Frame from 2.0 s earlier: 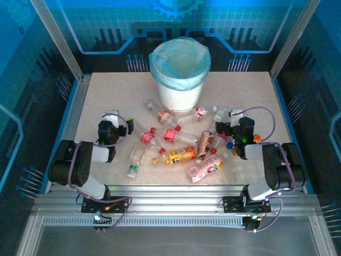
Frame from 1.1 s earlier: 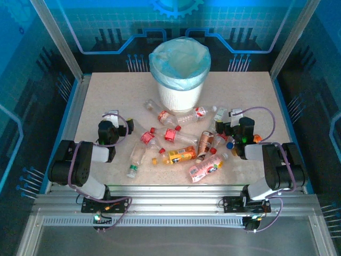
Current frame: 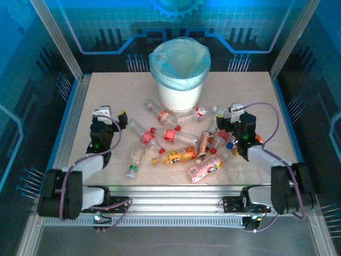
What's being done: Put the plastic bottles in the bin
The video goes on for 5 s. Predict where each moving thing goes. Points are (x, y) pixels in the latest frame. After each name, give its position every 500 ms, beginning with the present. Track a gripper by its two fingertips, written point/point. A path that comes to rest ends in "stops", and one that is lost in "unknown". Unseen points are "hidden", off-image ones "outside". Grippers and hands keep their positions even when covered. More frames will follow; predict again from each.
pink label bottle: (207, 167) (207, 167) (207, 167) (207, 167) (207, 167) (207, 167) (207, 167) (207, 167) (207, 167) (207, 167) (213, 163)
robot's left gripper: (104, 113)/(121, 111) (137, 95)/(155, 103) (174, 110)/(187, 123) (176, 116)/(189, 127) (196, 142)/(203, 160) (201, 162)/(206, 179) (200, 165)/(204, 180) (199, 165)/(203, 179) (199, 164)/(203, 177) (199, 164)/(203, 177) (201, 153)/(207, 170)
robot's right gripper: (221, 115)/(237, 112) (239, 103)/(256, 110) (222, 106)/(233, 110) (211, 116)/(221, 118) (223, 151)/(230, 155) (223, 155)/(229, 161) (222, 153)/(228, 160) (220, 151)/(225, 158) (218, 150)/(224, 157) (218, 149)/(221, 154) (225, 148)/(227, 150)

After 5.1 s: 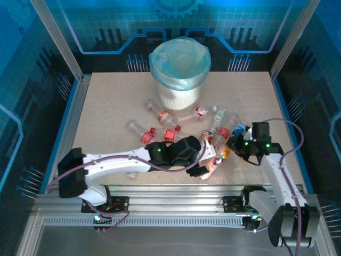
pink label bottle: (215, 162) (210, 118) (197, 56) (179, 34) (174, 47) (174, 65) (177, 80) stops
robot's left gripper: (200, 148)/(207, 167) (176, 90)/(195, 106) (150, 49)/(171, 53) (145, 50)/(164, 50) (141, 64)/(159, 62) (140, 65)/(157, 63) (138, 65)/(155, 63) (137, 69)/(153, 67) (136, 95)/(152, 95) (124, 123)/(141, 120) (115, 144)/(132, 135)
robot's right gripper: (227, 144)/(229, 146) (225, 95)/(229, 96) (210, 27)/(216, 26) (178, 16)/(183, 13) (168, 37)/(172, 35) (164, 45)/(173, 40) (162, 45)/(173, 40) (165, 40)/(177, 36) (161, 77)/(170, 70) (151, 151)/(148, 137) (140, 181)/(132, 170)

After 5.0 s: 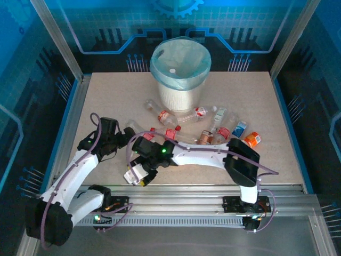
clear bottle with green band: (136, 159) hidden hidden hidden hidden (128, 155) (134, 126) (150, 101) (167, 75) hidden hidden
robot's left gripper: (115, 144)/(131, 135) (107, 145)/(122, 133) (107, 145)/(122, 134) (108, 145)/(122, 134) (107, 145)/(122, 135) (94, 123)/(112, 113) (95, 93)/(113, 88) (129, 75)/(146, 74) (146, 76)/(162, 76) (157, 79)/(173, 80) (156, 78)/(171, 78)
robot's right gripper: (140, 182)/(132, 171) (135, 184)/(125, 175) (136, 179)/(126, 171) (135, 178)/(126, 172) (132, 177)/(127, 173) (126, 170)/(120, 165) (129, 125)/(127, 116) (148, 48)/(154, 41) (163, 46)/(169, 43) (169, 53)/(177, 49) (169, 48)/(178, 45)

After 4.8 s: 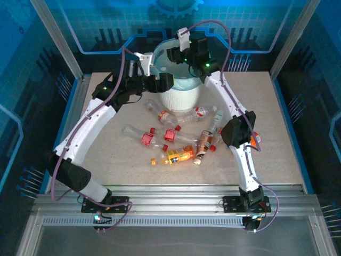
juice bottle with yellow-orange label: (174, 156) (174, 156) (174, 156) (174, 156) (174, 156) (174, 156) (174, 156) (174, 156) (174, 156) (175, 148) (180, 121)
robot's left gripper: (157, 79)/(172, 79) (153, 79)/(169, 80) (127, 105)/(145, 106) (110, 131)/(129, 131) (126, 147)/(137, 166) (121, 155)/(128, 178) (113, 141)/(125, 161) (111, 138)/(124, 157) (108, 134)/(123, 153) (105, 114)/(125, 132) (114, 80)/(138, 91)
robot's right gripper: (169, 50)/(178, 46) (168, 45)/(177, 41) (147, 56)/(157, 48) (139, 118)/(143, 108) (161, 162)/(159, 150) (156, 166)/(153, 155) (155, 167)/(152, 156) (155, 167)/(152, 157) (153, 167)/(152, 162) (150, 152)/(150, 146) (159, 114)/(160, 108)

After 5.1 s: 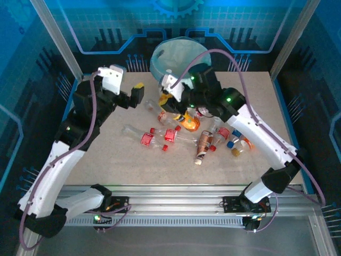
juice bottle with yellow-orange label: (181, 114) (180, 69) (184, 51) (194, 49) (192, 53) (188, 63) (184, 74) (181, 83) (181, 83) hidden (181, 83)
robot's left gripper: (116, 74)/(140, 83) (129, 50)/(153, 56) (140, 29)/(164, 34) (149, 34)/(171, 36) (153, 45)/(174, 46) (154, 53)/(174, 53) (155, 56)/(174, 57) (152, 53)/(172, 54) (130, 81)/(151, 81) (103, 124)/(122, 118) (92, 133)/(111, 125)
robot's right gripper: (160, 103)/(162, 98) (168, 50)/(172, 44) (175, 26)/(180, 23) (187, 24)/(192, 22) (184, 30)/(189, 28) (181, 38)/(187, 35) (181, 38)/(187, 35) (179, 40)/(185, 36) (155, 75)/(161, 68) (127, 114)/(133, 105) (129, 132)/(136, 122)

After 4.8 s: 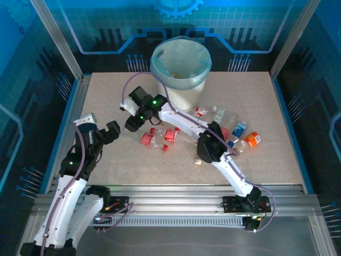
clear cola bottle with red label: (144, 138) (145, 137) (143, 123) (139, 100) (150, 65) (166, 45) (171, 52) (169, 50) (170, 51) (173, 65) (175, 82)
robot's left gripper: (94, 131)/(113, 123) (92, 134)/(111, 125) (91, 134)/(110, 125) (85, 122)/(105, 114) (99, 78)/(118, 73) (143, 63)/(161, 62) (153, 68)/(171, 68) (153, 68)/(170, 68) (151, 70)/(169, 69) stops
robot's right gripper: (128, 127)/(135, 118) (129, 135)/(136, 126) (127, 135)/(132, 128) (116, 108)/(120, 101) (136, 49)/(143, 40) (158, 28)/(166, 22) (160, 47)/(169, 41) (163, 38)/(174, 31) (165, 39)/(175, 33) (167, 42)/(180, 36) (167, 43)/(180, 37)

